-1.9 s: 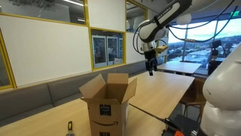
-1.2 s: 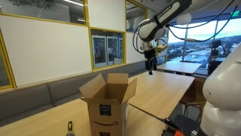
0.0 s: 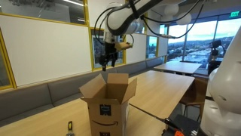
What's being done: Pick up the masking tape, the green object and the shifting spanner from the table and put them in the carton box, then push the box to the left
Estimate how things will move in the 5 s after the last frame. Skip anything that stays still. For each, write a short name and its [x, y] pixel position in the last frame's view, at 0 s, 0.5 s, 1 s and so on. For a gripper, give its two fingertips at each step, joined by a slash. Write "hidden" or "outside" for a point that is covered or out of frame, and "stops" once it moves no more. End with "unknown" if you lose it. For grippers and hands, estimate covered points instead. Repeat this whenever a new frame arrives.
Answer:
cardboard box: [108, 107] [108, 107] [108, 107] [109, 107] [108, 107] [107, 108] [107, 108] [111, 104] [114, 101] stops
gripper: [113, 66]/[105, 71] [87, 77]/[76, 83] [69, 101]/[55, 108] [68, 129]/outside outside outside [67, 133]/outside [88, 127]/outside [101, 113]/[103, 126] [90, 99]/[87, 112] [68, 97]/[58, 110]

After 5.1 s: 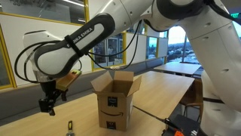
gripper: [65, 100]/[54, 113] [52, 133]/outside outside outside outside outside outside outside outside [72, 134]/outside [70, 107]/[66, 110]

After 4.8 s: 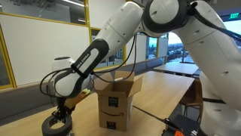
dark grey tape roll: [57, 126] [72, 96] [93, 78] [109, 81] hidden hidden hidden hidden hidden hidden hidden
gripper: [69, 119]/[65, 123] [79, 89]/[75, 92] [101, 72]/[99, 74] [117, 75]/[114, 77] [123, 89]/[120, 92] [123, 98]/[120, 100] [124, 99]/[118, 103] [121, 90]/[112, 95] [110, 78]/[100, 82] [96, 79]/[84, 84] [80, 92]/[67, 98]

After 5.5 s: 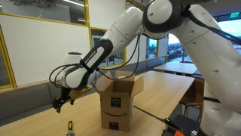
round green object: hidden hidden hidden hidden hidden hidden hidden hidden hidden [52, 124] [65, 100]
gripper: [71, 104]/[59, 112] [60, 118]/[47, 127] [54, 127]/outside [49, 132]/outside outside outside outside outside outside [56, 122]/[45, 130] [70, 96]/[61, 101]

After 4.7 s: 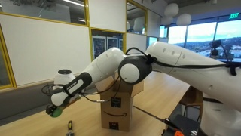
round green object: [56, 112] [72, 90] [86, 76] [102, 67] [113, 70] [120, 82] [121, 90] hidden hidden hidden hidden
gripper: [62, 109]/[52, 116] [76, 87]/[68, 92] [90, 74]/[82, 77] [106, 64]/[99, 68] [116, 68]/[109, 72] [123, 80]/[116, 84] [124, 93]/[117, 96] [121, 98]/[114, 102] [120, 91]/[113, 95] [116, 79]/[109, 83] [107, 68]/[99, 72]

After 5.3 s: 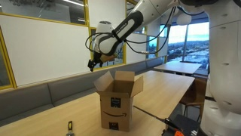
gripper: [100, 67]/[92, 71] [89, 80]/[78, 84] [78, 99]/[67, 105] [73, 116]/[61, 125] [78, 122]/[66, 130] [78, 122]/[67, 129] [74, 123]/[61, 129] [74, 129]/[60, 134] [76, 129]/outside [78, 126]/[66, 133] [79, 126]/[67, 133]

